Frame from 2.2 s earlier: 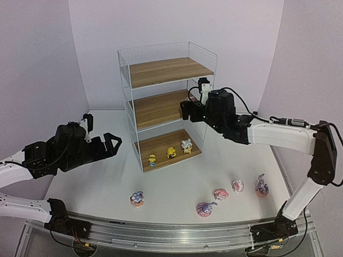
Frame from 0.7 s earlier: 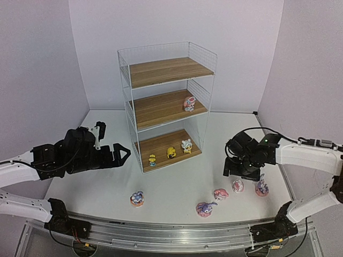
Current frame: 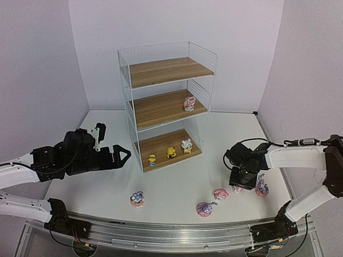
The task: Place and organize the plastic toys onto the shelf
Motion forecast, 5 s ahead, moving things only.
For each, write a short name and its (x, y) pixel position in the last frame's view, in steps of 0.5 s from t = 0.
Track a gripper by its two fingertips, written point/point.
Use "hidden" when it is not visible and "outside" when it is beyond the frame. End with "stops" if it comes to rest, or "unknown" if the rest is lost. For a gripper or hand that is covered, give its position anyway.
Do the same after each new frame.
pink and white bonnet figurine: (237, 186) (234, 175) (192, 175) (176, 175) (173, 174) (171, 174) (172, 163) (169, 142) (165, 129) (164, 125) (166, 124)
robot's left gripper: (111, 157)/(130, 154) (114, 157)/(133, 155) (157, 167)/(161, 171) (171, 176)/(159, 179) (172, 183)/(162, 184) (172, 186)/(167, 186) (176, 178)/(173, 180) (171, 151)/(172, 154) (169, 138)/(169, 142) (169, 135)/(170, 139) (170, 134)/(172, 137)
robot's right gripper: (232, 183)/(242, 186) (232, 176)/(241, 178) (192, 170)/(193, 165) (182, 178)/(176, 170) (173, 176)/(168, 168) (174, 178)/(169, 171) (170, 166)/(168, 148) (186, 130)/(189, 118) (171, 126)/(174, 121) (169, 123)/(172, 120) (167, 123)/(170, 121)

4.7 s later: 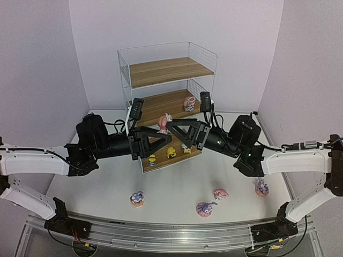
pink and white bonnet figurine: (165, 124) (167, 125) (168, 126) (167, 125) (173, 121) (169, 117) (168, 112) (167, 106) stops
robot's left gripper: (169, 135)/(170, 138) (171, 135)/(173, 138) (171, 137)/(173, 140) (170, 136)/(172, 139) (152, 133)/(162, 139) (112, 133)/(125, 133) (107, 137)/(122, 137) (104, 135)/(119, 135) (100, 134)/(115, 134) (98, 137)/(114, 137) (95, 138)/(111, 139)
robot's right gripper: (168, 124)/(170, 122) (167, 121)/(169, 119) (165, 123)/(167, 123) (165, 124)/(167, 123) (173, 118)/(179, 117) (164, 116)/(174, 112) (162, 112)/(172, 109) (161, 104)/(172, 101) stops

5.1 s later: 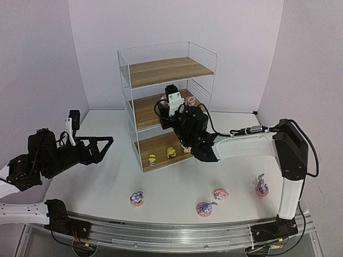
robot's right gripper: (161, 103)/(172, 100) (162, 105)/(173, 102) (161, 107)/(176, 103) (160, 110)/(180, 105) (165, 110)/(188, 105) (181, 113)/(205, 113) (201, 114)/(226, 116) (198, 112)/(220, 117) (193, 112)/(215, 117) (192, 109)/(213, 114) (190, 107)/(211, 114)

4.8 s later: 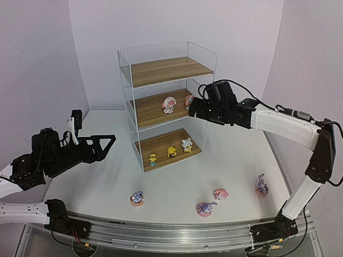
pink figurine in pink dress: (221, 194) (221, 194) (221, 194) (221, 194) (221, 194) (221, 194) (217, 186) (212, 177) (190, 175) (168, 174) (163, 173)
robot's left gripper: (98, 139)/(114, 138) (98, 139)/(114, 138) (98, 139)/(114, 138) (104, 149)/(120, 149) (108, 159)/(124, 160) (110, 161)/(126, 162) (109, 161)/(125, 162) (134, 169)/(141, 177) (160, 180)/(149, 189) (162, 181)/(156, 186) (162, 181)/(160, 184)
robot's right gripper: (190, 108)/(212, 114) (188, 104)/(209, 113) (188, 110)/(209, 117) (210, 158)/(229, 162) (212, 187)/(232, 192) (212, 192)/(229, 197) (214, 193)/(225, 197) (200, 176)/(207, 177) (171, 186)/(169, 180) (160, 178)/(161, 175) (158, 175)/(161, 175)

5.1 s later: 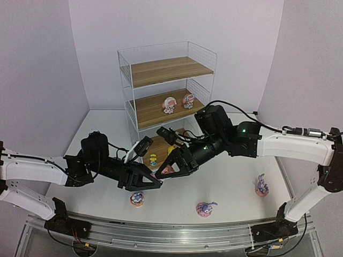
pink figurine in pink dress: (162, 173) (162, 171) (161, 172) (161, 172) (160, 173) (159, 171) (156, 163) (154, 155) (150, 130) (163, 126) (170, 128)
robot's left gripper: (162, 182)/(160, 185) (158, 177)/(159, 180) (157, 176)/(158, 180) (158, 173)/(158, 182) (154, 160)/(153, 172) (153, 154)/(153, 169) (156, 162)/(156, 168) (155, 161)/(156, 166) (152, 129)/(157, 135) (162, 127)/(168, 133) (166, 130)/(173, 136)
robot's right gripper: (157, 175)/(161, 176) (155, 172)/(161, 175) (153, 169)/(161, 175) (153, 167)/(161, 174) (154, 171)/(161, 178) (151, 164)/(158, 173) (148, 156)/(154, 167) (147, 150)/(156, 167) (184, 130)/(193, 141) (173, 128)/(185, 135) (167, 122)/(178, 128)

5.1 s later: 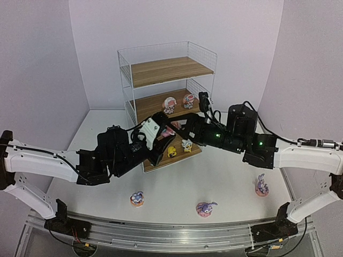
pink figurine in pink dress: (171, 128) (173, 127) (173, 127) (172, 128) (172, 130) (167, 125) (158, 118) (151, 116) (150, 114) (147, 114) (144, 115)
robot's left gripper: (167, 129)/(173, 135) (168, 127)/(175, 133) (168, 128)/(175, 134) (167, 127)/(174, 133) (163, 126)/(179, 139) (129, 128)/(152, 140) (92, 153)/(116, 151) (87, 155)/(110, 150) stops
robot's right gripper: (167, 121)/(178, 128) (165, 123)/(175, 129) (169, 120)/(177, 127) (168, 122)/(176, 128) (169, 126)/(175, 130) (172, 120)/(180, 123) (150, 119)/(160, 119) (144, 115)/(154, 115) (143, 113)/(154, 113) stops

